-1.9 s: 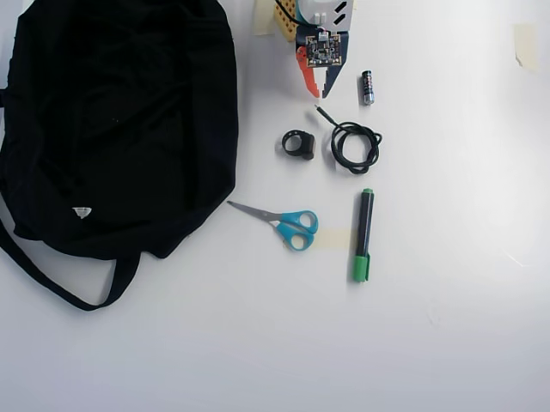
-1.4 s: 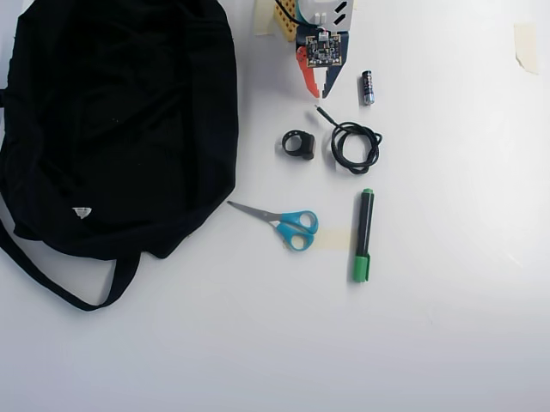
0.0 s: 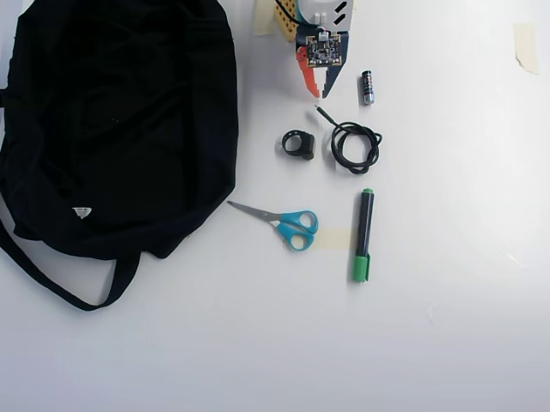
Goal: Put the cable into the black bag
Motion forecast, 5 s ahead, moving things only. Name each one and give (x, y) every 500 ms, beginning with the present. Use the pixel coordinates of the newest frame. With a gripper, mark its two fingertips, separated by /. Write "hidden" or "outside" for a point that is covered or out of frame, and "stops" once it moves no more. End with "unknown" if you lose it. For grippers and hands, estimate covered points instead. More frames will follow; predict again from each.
orange and blue gripper: (318, 97)/(324, 98) (327, 122)/(333, 123) (353, 140)/(361, 141) (347, 199)/(356, 200) (344, 224)/(353, 225) (342, 233)/(351, 235) (337, 213)/(345, 215) (336, 178)/(345, 176) (341, 140)/(349, 136) (351, 122)/(359, 110) (353, 125)/(364, 108)

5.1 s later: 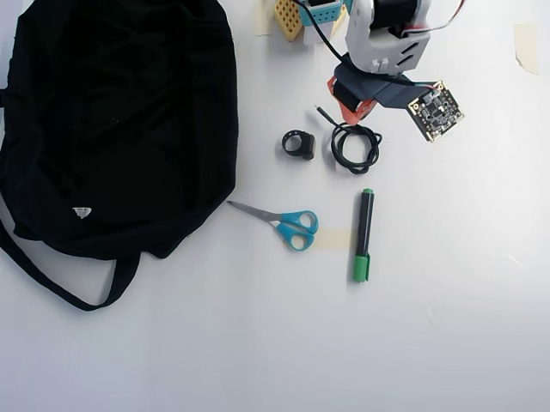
coiled black cable: (353, 145) (353, 145) (353, 145) (353, 145) (353, 145) (354, 144) (357, 141) (360, 135) (367, 133) (369, 127) (351, 125)
orange and blue gripper: (352, 126)/(364, 108) (324, 147)/(358, 117) (327, 162)/(358, 124) (335, 168)/(363, 130) (335, 167)/(363, 130) (337, 168)/(362, 132) (343, 162)/(362, 133) (354, 144)/(362, 134) (362, 138)/(367, 132) (362, 133)/(367, 127) (341, 133)/(347, 127)

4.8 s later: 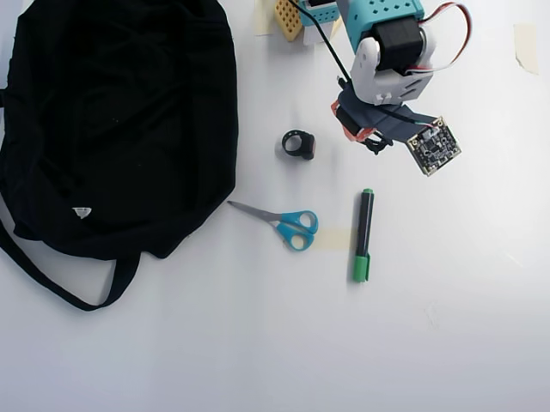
coiled black cable: (365, 122) (330, 130) (282, 123) (235, 110) (179, 96) (133, 84) stops
orange and blue gripper: (355, 131)/(361, 125) (320, 136)/(327, 130) (260, 130)/(268, 128) (211, 108)/(218, 111) (155, 81)/(162, 87) (139, 70)/(146, 79) (270, 114)/(277, 117) (327, 106)/(334, 106) (328, 104)/(334, 104) (326, 100)/(332, 100) (325, 96)/(331, 95)

